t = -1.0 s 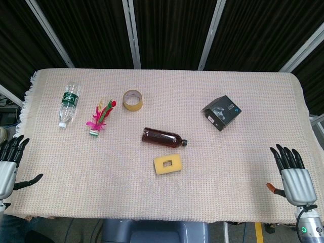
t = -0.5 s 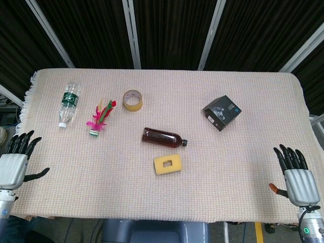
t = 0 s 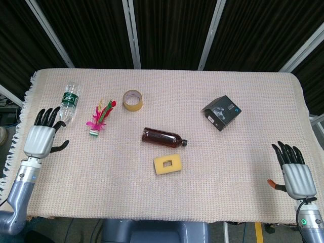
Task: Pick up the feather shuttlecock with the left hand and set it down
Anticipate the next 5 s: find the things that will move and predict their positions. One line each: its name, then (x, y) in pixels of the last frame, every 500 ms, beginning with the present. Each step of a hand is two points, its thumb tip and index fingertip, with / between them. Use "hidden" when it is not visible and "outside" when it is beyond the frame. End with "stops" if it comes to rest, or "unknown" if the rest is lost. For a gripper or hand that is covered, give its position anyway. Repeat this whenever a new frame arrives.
colorful feather shuttlecock: (100, 119) (100, 119) (100, 119) (100, 119) (101, 120) (110, 121) (116, 125) (120, 133) (120, 133) (120, 133) (124, 135)
left robot hand: (68, 141)/(65, 126) (72, 127)/(68, 113) (88, 119)/(85, 104) (96, 119)/(93, 103) (97, 120)/(96, 100) (105, 123)/(108, 101) (112, 125)/(116, 102) (121, 129)/(123, 108) (121, 134)/(120, 117) (130, 139)/(126, 123) (134, 138)/(129, 125)
right robot hand: (268, 180)/(272, 144) (268, 177)/(273, 141) (267, 173)/(272, 137) (271, 168)/(279, 133) (272, 167)/(279, 132) (272, 165)/(279, 131) (272, 166)/(279, 132) (271, 167)/(277, 133) (269, 169)/(274, 134) stops

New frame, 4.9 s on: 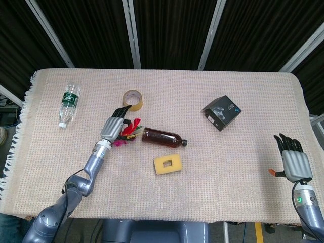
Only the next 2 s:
colorful feather shuttlecock: (125, 134) (119, 140) (111, 148) (108, 145) (108, 144)
left robot hand: (135, 138)/(131, 124) (129, 139)/(123, 130) (116, 152)/(112, 142) (97, 158)/(91, 130) (73, 158)/(60, 125)

